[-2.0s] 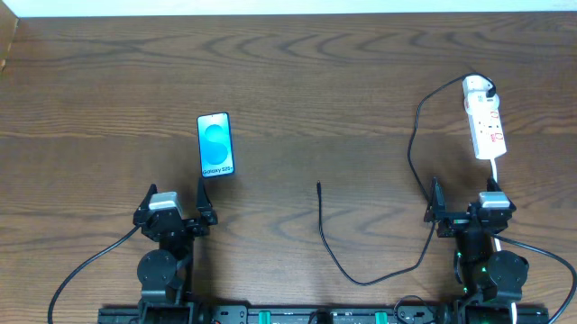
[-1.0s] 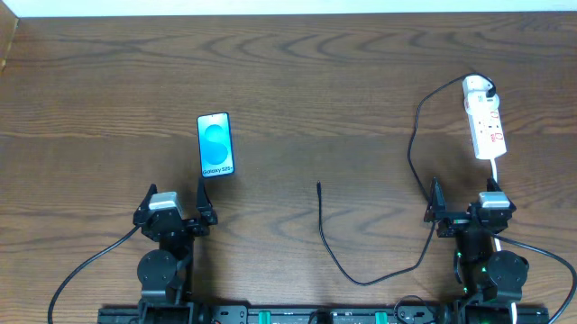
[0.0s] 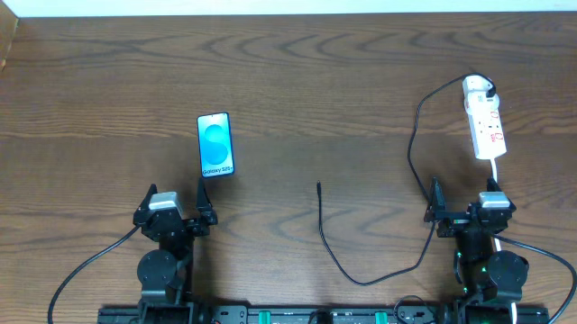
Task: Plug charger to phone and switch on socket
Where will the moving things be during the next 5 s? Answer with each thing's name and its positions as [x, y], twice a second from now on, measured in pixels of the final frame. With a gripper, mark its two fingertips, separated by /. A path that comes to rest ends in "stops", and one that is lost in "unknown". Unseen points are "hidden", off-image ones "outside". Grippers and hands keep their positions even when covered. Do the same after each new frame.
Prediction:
robot's left gripper: [157, 185]/[200, 180] [157, 185]/[200, 180] [157, 185]/[200, 180] [157, 185]/[200, 180] [157, 185]/[200, 180] [157, 185]/[200, 180] [157, 185]/[200, 180] [155, 184]/[199, 179] [140, 152]/[188, 146] [148, 115]/[195, 108] [165, 110]/[207, 100]

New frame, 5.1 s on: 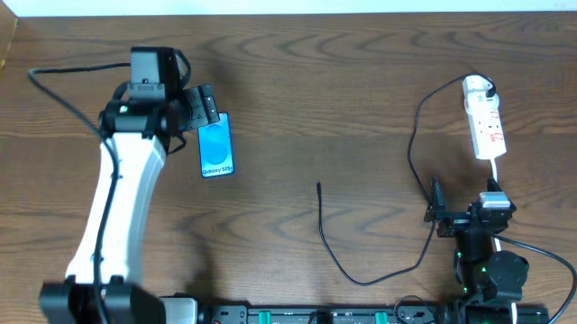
robot's left gripper: [169, 115]/[210, 105] [179, 126]/[213, 118] [170, 126]/[214, 115] [178, 126]/[220, 118] [193, 140]/[231, 132] [201, 146]/[238, 141] stops

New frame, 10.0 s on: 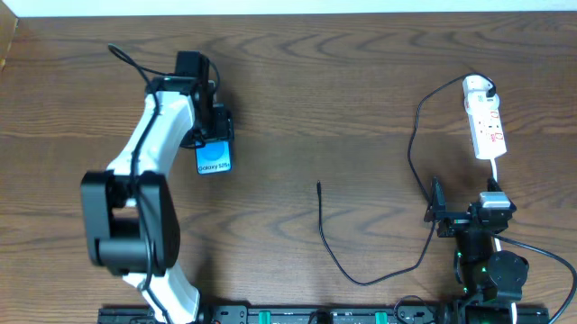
blue-screen smartphone: [212, 141] [247, 126] [283, 113] [288, 111] [289, 110] [289, 109] [289, 109] [289, 108] [284, 104] [278, 96] [275, 86]
robot's left gripper: [198, 137]/[228, 135] [236, 121]/[259, 104] [283, 124]/[289, 91] [288, 125]/[290, 86] [288, 126]/[290, 86] [288, 126]/[290, 86] [288, 125]/[290, 86] [288, 124]/[290, 84] [283, 116]/[286, 80] [271, 94]/[275, 61] [270, 90]/[274, 57]

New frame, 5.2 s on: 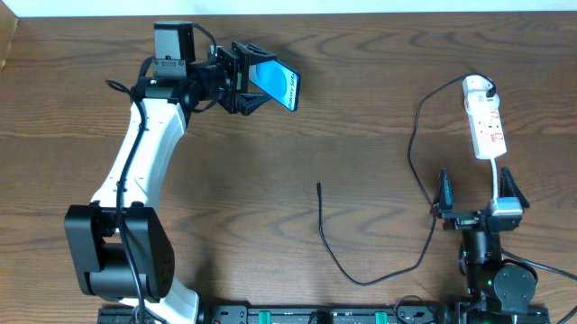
blue-screen smartphone: [273, 82] [273, 82] [272, 81] [266, 78] [282, 82] [299, 86] [313, 90] [319, 92] [319, 93] [318, 93] [338, 81]
robot's left gripper: [270, 90]/[274, 57] [270, 90]/[274, 57] [268, 90]/[273, 57] [260, 88]/[265, 55] [278, 93]/[284, 60] [289, 97]/[293, 63] [303, 103]/[308, 69] [308, 106]/[314, 72] [308, 105]/[314, 72] [307, 105]/[313, 71] [308, 109]/[315, 67]
robot's right gripper: [443, 171]/[499, 168] [434, 93]/[490, 76] [386, 70]/[414, 45] [337, 74]/[360, 64] [303, 85]/[332, 75] [295, 91]/[324, 81] [299, 94]/[325, 86] [299, 96]/[315, 91] [304, 97]/[313, 94] [311, 94]/[311, 94] [318, 90]/[318, 90]

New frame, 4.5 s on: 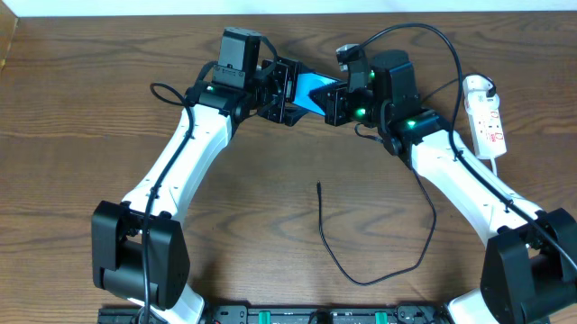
blue-screen smartphone: [318, 93] [338, 81] [348, 69] [340, 62] [331, 65] [322, 68] [311, 70] [290, 63] [269, 57] [250, 61] [235, 66]
robot's left gripper: [307, 105]/[313, 71] [308, 109]/[315, 67] [314, 98]/[321, 56] [297, 84]/[300, 42] [298, 73]/[301, 37] [298, 66]/[300, 44] [299, 60]/[300, 51] [298, 56]/[298, 54] [264, 47]/[264, 45] [236, 47]/[236, 46] [235, 48]/[235, 47]
robot's right gripper: [311, 94]/[311, 94] [318, 90]/[318, 90] [355, 72]/[355, 72] [342, 60]/[342, 60] [315, 67]/[315, 67] [314, 67]/[314, 67] [306, 70]/[306, 70] [306, 57]/[305, 81] [313, 40]/[315, 77] [337, 39]/[342, 66] [315, 83]/[346, 106]

